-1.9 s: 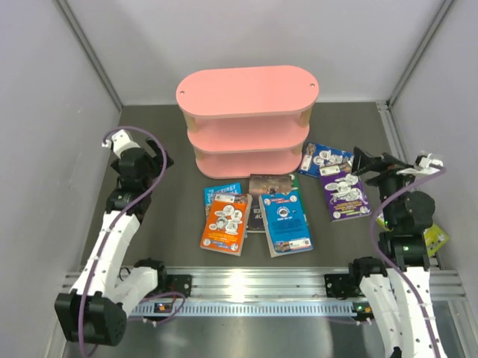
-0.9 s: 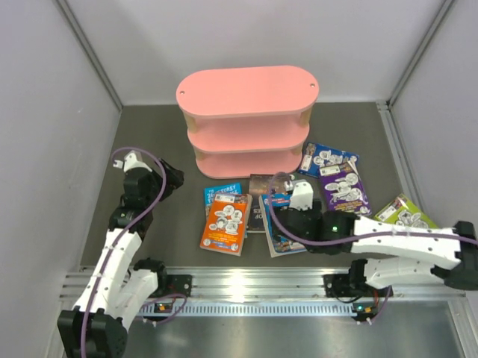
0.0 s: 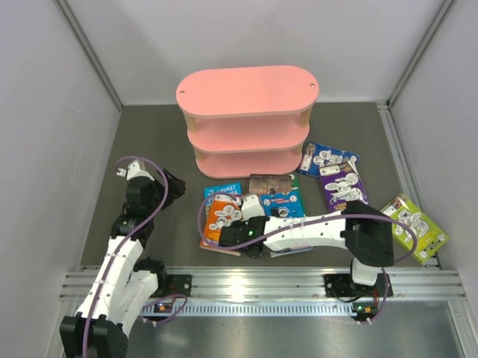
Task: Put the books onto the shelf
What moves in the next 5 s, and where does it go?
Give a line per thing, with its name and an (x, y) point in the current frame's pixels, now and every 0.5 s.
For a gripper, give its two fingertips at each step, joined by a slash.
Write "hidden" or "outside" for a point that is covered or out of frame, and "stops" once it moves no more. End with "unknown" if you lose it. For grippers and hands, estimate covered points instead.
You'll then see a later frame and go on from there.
yellow and blue 130-Storey Treehouse book: (285, 223) (285, 223) (285, 223) (285, 222) (251, 191) (266, 126) (282, 60) (280, 67) (291, 77) (302, 79) (303, 81)
robot's left gripper: (165, 195)/(183, 182) (166, 200)/(184, 187) (167, 201)/(184, 189) (167, 201)/(184, 189) (167, 201)/(184, 188) (170, 188)/(185, 176) stops
robot's right gripper: (253, 238)/(279, 229) (258, 241)/(278, 230) (265, 239)/(285, 229) (284, 234)/(287, 233) (256, 211)/(261, 210) (309, 105)/(314, 105) (286, 63)/(286, 66) (282, 73)/(282, 76) (288, 72)/(295, 89) (303, 79)/(323, 92) (314, 85)/(338, 97)

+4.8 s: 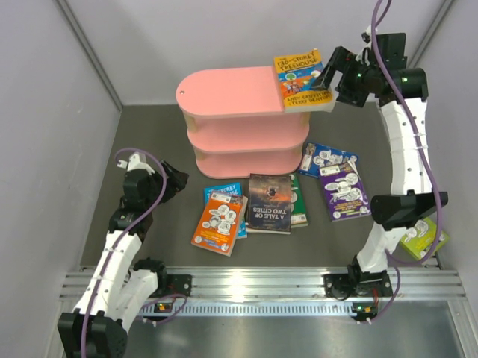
yellow and blue 130-Storey Treehouse book: (303, 81) (304, 81) (297, 82) (290, 82) (286, 83) stops
orange book: (220, 223) (220, 223) (220, 223) (220, 223) (220, 223) (220, 223) (220, 223) (228, 222) (222, 198) (231, 147) (258, 74)
robot's left gripper: (171, 187)/(187, 175) (171, 187)/(187, 175) (170, 188)/(186, 176) (170, 189)/(186, 177) (170, 190)/(186, 178) (178, 205)/(196, 193) (197, 229)/(215, 218) (215, 228)/(216, 226) (207, 204)/(212, 202) (212, 154)/(216, 152) (239, 83)/(242, 79)
robot's right gripper: (312, 86)/(336, 98) (317, 78)/(338, 88) (317, 84)/(320, 85) (305, 85)/(309, 87) (304, 82)/(330, 91) (309, 163)/(332, 166) (302, 193)/(325, 197) (302, 199)/(326, 202) (283, 213)/(299, 214) (288, 200)/(301, 197) (289, 218)/(301, 218)

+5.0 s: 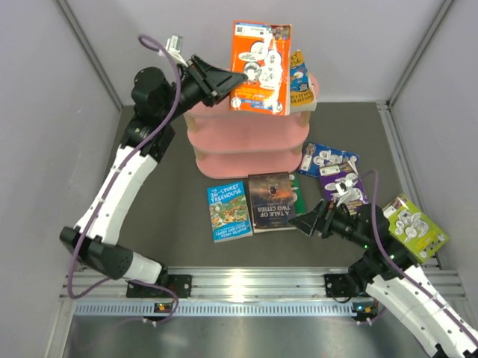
orange book: (261, 68) (268, 66) (275, 64) (281, 63) stops
dark A Tale of Two Cities book: (272, 201) (272, 201) (272, 201) (272, 201) (272, 201) (272, 201) (272, 201) (272, 201) (271, 200) (274, 200) (280, 212)
robot's left gripper: (242, 79)/(244, 75) (276, 66)/(278, 61) (268, 71)/(272, 67) (263, 74)/(268, 69) (255, 77)/(268, 66) (234, 85)/(255, 72) (193, 154)/(217, 145) (226, 203)/(244, 195) (251, 199)/(267, 191) (257, 198)/(259, 197) (251, 210)/(261, 204)
robot's right gripper: (289, 220)/(301, 219) (287, 225)/(300, 226) (287, 226)/(301, 226) (286, 227)/(301, 227) (287, 228)/(301, 229) (287, 229)/(303, 230) (283, 215)/(303, 217) (278, 209)/(298, 213) (272, 202)/(290, 206) (269, 197)/(285, 200) (283, 211)/(286, 212)

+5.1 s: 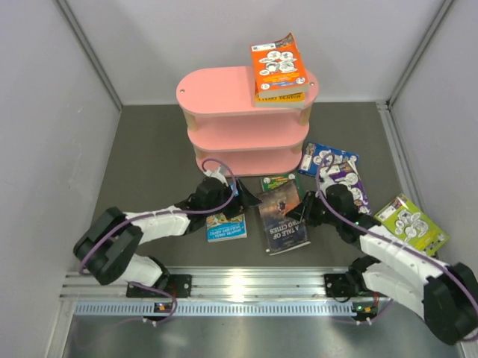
dark A Tale of Two Cities book: (282, 217) (285, 214) (282, 209) (279, 206) (275, 204) (274, 199) (274, 195) (273, 188) (271, 175) (270, 159) (276, 149)
robot's left gripper: (247, 210)/(261, 202) (241, 220)/(252, 211) (247, 213)/(257, 205) (257, 210)/(264, 203) (257, 200)/(258, 198) (260, 195)/(262, 193) (252, 189)/(255, 186) (252, 187)/(255, 185) (252, 169)/(256, 167) (245, 163)/(258, 156) (233, 159)/(251, 150)
robot's right gripper: (287, 214)/(290, 215) (288, 211)/(290, 212) (286, 208)/(288, 209) (280, 203)/(280, 204) (281, 200)/(280, 202) (290, 199)/(282, 208) (296, 207)/(291, 212) (292, 207)/(292, 209) (293, 189)/(293, 191) (290, 170)/(292, 171) (299, 149)/(301, 151)

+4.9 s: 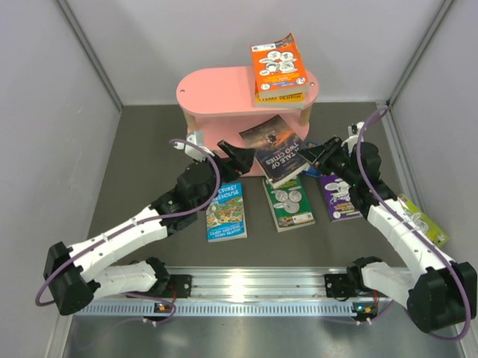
dark A Tale of Two Cities book: (276, 150) (276, 143) (277, 129) (277, 124) stops
light blue 26-Storey Treehouse book: (226, 213) (226, 213) (226, 213) (226, 213) (226, 213) (226, 213) (227, 212) (228, 211) (229, 210) (240, 214) (256, 204)
robot's left gripper: (236, 158)/(254, 149) (227, 165)/(244, 156) (213, 168)/(230, 160) (205, 172)/(224, 165) (205, 174)/(224, 167) (208, 178)/(228, 171) (200, 206)/(221, 196) (200, 222)/(217, 209) (210, 214)/(225, 202) (200, 214)/(217, 205) (215, 226)/(233, 215)
robot's right gripper: (299, 151)/(301, 153) (299, 138)/(301, 140) (289, 127)/(291, 131) (294, 127)/(296, 131) (302, 126)/(310, 145) (310, 144)/(325, 165) (275, 204)/(295, 210) (238, 214)/(253, 219) (233, 217)/(238, 219) (245, 222)/(248, 224) (258, 211)/(261, 213)

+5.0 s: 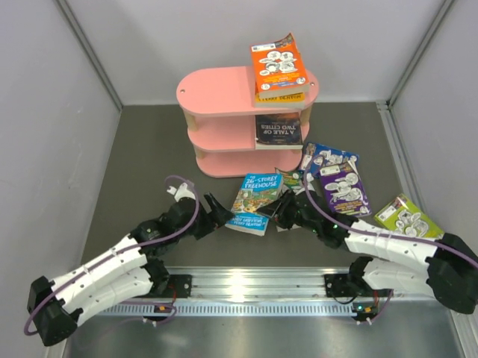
light blue 26-Storey Treehouse book: (255, 204) (256, 206) (252, 207) (249, 218) (258, 215) (256, 212) (253, 206) (257, 199) (262, 201) (280, 210) (284, 212)
robot's left gripper: (215, 226)/(233, 215) (228, 229)/(244, 218) (230, 217)/(233, 213) (226, 221)/(228, 217) (234, 217)/(235, 213) (233, 214)/(234, 210) (230, 209)/(230, 204) (234, 203)/(233, 198) (226, 208)/(227, 200) (240, 198)/(256, 197) (271, 237)/(289, 247)
robot's right gripper: (258, 211)/(261, 213) (254, 217)/(257, 220) (251, 216)/(259, 225) (276, 207)/(285, 214) (277, 214)/(289, 222) (270, 210)/(283, 220) (267, 204)/(278, 215) (269, 190)/(279, 200) (281, 188)/(283, 190) (286, 186)/(291, 187) (284, 200)/(289, 201)

